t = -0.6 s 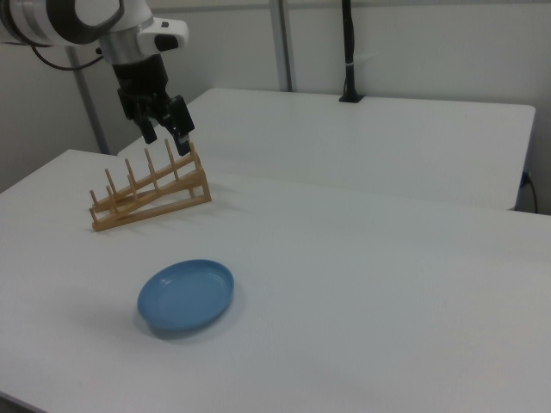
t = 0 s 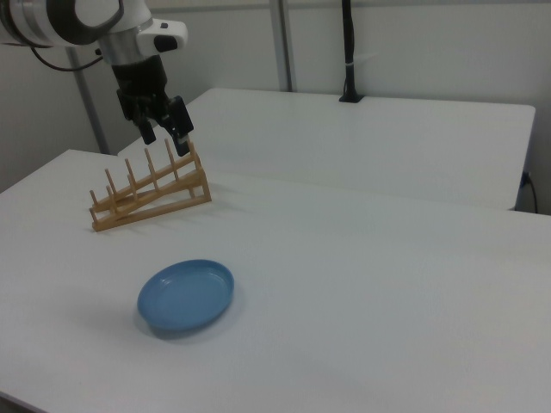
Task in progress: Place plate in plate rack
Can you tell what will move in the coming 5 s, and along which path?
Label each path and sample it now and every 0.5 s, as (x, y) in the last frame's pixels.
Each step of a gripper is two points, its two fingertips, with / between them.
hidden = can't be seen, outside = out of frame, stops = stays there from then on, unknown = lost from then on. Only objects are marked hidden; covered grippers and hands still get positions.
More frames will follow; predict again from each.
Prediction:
blue plate: (186, 296) (186, 296) (186, 296) (186, 296) (186, 296) (185, 297) (191, 279) (196, 257) (183, 188) (169, 118) (162, 111)
gripper: (182, 153)/(152, 143) (190, 159)/(151, 154) (220, 219)/(180, 212) (238, 284)/(199, 274) (242, 309)/(210, 299) (231, 305)/(223, 302) (228, 294)/(226, 293) (234, 255)/(232, 254) (229, 182)/(227, 182) (188, 106)/(186, 106) (158, 89)/(157, 89)

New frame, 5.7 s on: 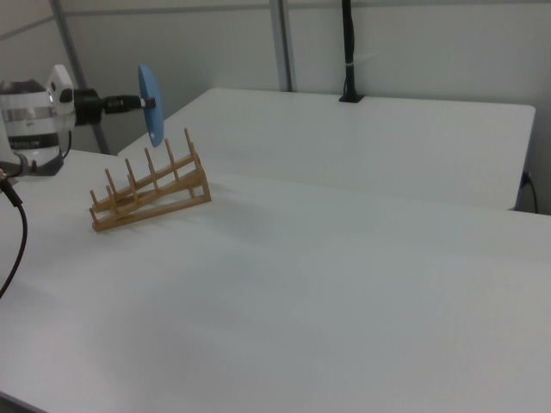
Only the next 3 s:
blue plate: (152, 105) (154, 128) (158, 137) (161, 146) stops
gripper: (153, 103)/(152, 103) (155, 124)/(154, 124) (161, 133)/(159, 134) (164, 129)/(152, 133) (152, 123)/(140, 117) (115, 135)/(105, 123) (134, 148)/(125, 128)

